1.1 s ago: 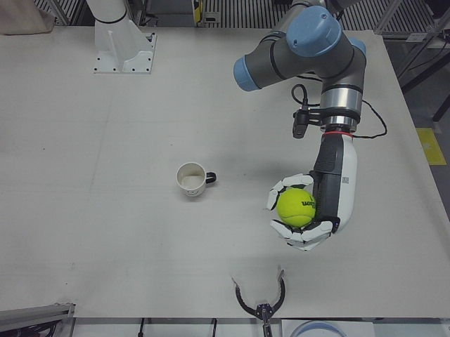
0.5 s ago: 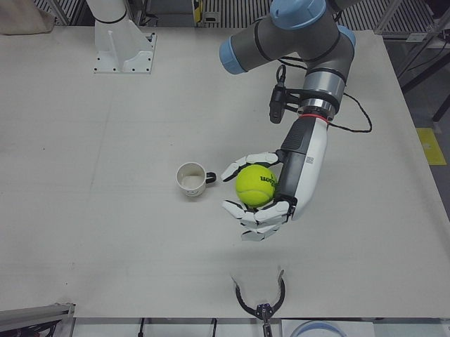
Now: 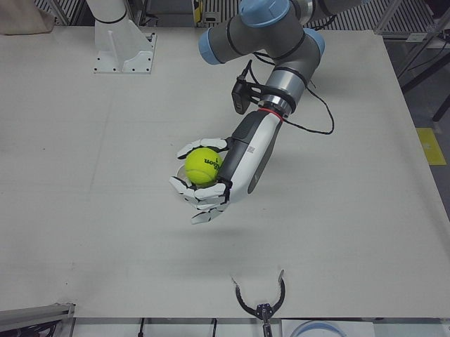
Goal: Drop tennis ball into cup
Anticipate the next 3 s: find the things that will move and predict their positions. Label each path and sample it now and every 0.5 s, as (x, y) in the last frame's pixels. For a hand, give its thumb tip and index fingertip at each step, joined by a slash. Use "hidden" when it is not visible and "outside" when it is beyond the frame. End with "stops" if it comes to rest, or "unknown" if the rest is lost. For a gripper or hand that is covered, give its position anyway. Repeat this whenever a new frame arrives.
yellow tennis ball: (204, 166) (189, 160) (175, 154) (174, 152) (176, 153) (187, 168) (193, 178)
robot hand: (179, 157)/(171, 178) (169, 149)/(159, 170) (160, 143)/(147, 163) (161, 137)/(146, 165) (162, 132)/(144, 170) (159, 129)/(145, 182) (157, 127)/(145, 190)

